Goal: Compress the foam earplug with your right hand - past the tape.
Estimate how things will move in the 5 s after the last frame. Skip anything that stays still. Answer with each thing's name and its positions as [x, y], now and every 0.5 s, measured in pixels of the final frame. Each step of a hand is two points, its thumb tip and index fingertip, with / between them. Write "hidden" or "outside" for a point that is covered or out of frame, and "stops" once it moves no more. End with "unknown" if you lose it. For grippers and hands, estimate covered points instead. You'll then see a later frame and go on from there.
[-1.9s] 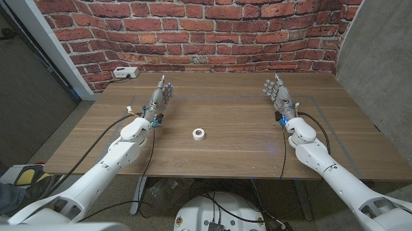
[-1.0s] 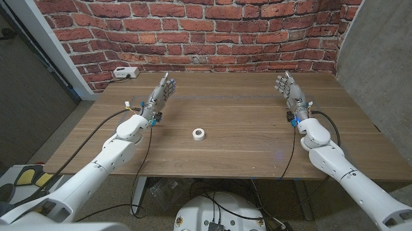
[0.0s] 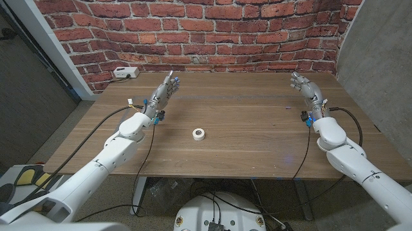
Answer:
right robot hand: [294, 72]/[292, 75] [295, 75]/[294, 75] [291, 80]/[294, 78] [290, 86]/[293, 81] [289, 92]/[292, 84] [289, 97]/[291, 88] [289, 101]/[289, 93] [288, 103]/[288, 97] [287, 106]/[287, 101] [287, 107]/[287, 103] [286, 108]/[286, 104]

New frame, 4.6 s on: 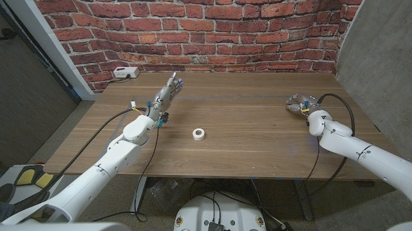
small purple foam earplug: [288, 108] [288, 108] [287, 106] [287, 106] [287, 106] [288, 106] [289, 104] [290, 102] [292, 97] [294, 94] [295, 92]
right robot hand: [286, 107]/[286, 103] [286, 108]/[286, 105] [286, 108]/[286, 105] [287, 108]/[287, 105] [287, 108]/[287, 105] [287, 108]/[287, 105] [289, 106]/[289, 103] [291, 103]/[290, 100] [294, 99]/[292, 96] [296, 96]/[294, 93] [296, 94]/[295, 91]

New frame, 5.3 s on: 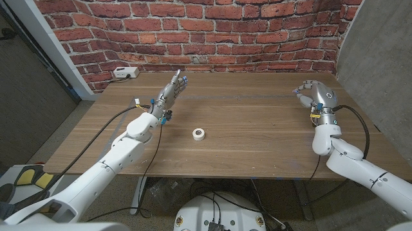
small purple foam earplug: [295, 90] [296, 90] [296, 90] [296, 89] [295, 89] [295, 89] [295, 89] [293, 92] [293, 96] [293, 101] [294, 105]
right robot hand: [297, 93]/[295, 90] [297, 92]/[295, 90] [297, 92]/[295, 89] [296, 91]/[296, 89] [296, 91]/[296, 89] [296, 92]/[295, 89] [295, 92]/[294, 89] [294, 94]/[293, 91] [293, 97]/[293, 94] [293, 102]/[293, 100] [293, 105]/[294, 103]

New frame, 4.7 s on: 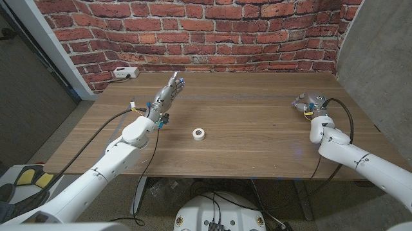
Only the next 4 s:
right robot hand: [294, 104]/[294, 102] [293, 106]/[294, 104] [292, 107]/[294, 104] [292, 105]/[296, 98] [289, 97]/[294, 90] [287, 87]/[287, 84] [285, 81]/[285, 82] [287, 76]/[281, 81] [289, 73]/[277, 81]

